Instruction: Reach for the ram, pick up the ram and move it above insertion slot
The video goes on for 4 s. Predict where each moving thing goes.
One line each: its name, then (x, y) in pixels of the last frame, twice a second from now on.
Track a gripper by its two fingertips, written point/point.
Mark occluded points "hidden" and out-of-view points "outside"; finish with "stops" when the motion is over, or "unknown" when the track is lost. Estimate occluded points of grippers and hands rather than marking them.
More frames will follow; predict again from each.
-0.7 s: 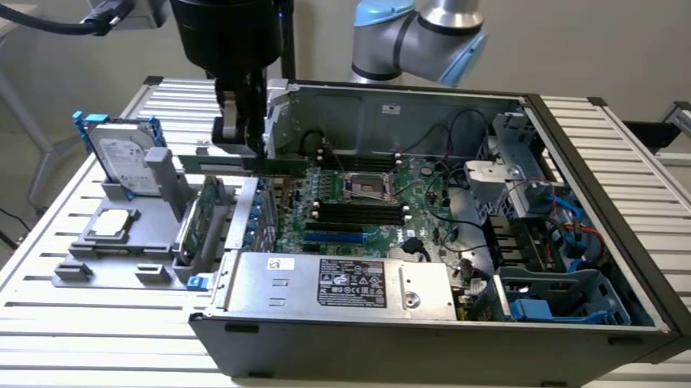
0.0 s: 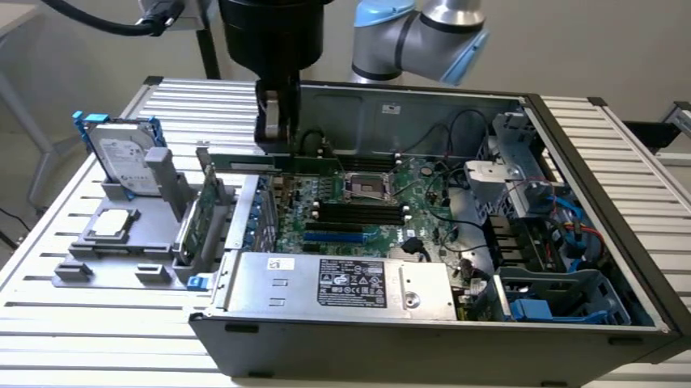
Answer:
green RAM module: (274, 165) (295, 164) (313, 161) (328, 155) (339, 147) (346, 139) (351, 129) (354, 122) (357, 115)
gripper: (296, 165)/(296, 167) (318, 164)/(319, 166) (339, 162)/(339, 164) (352, 155)/(352, 157) (361, 148)/(361, 150) (366, 138)/(366, 140) (369, 128)/(369, 130) (372, 120)/(372, 122) (375, 115)/(375, 116)

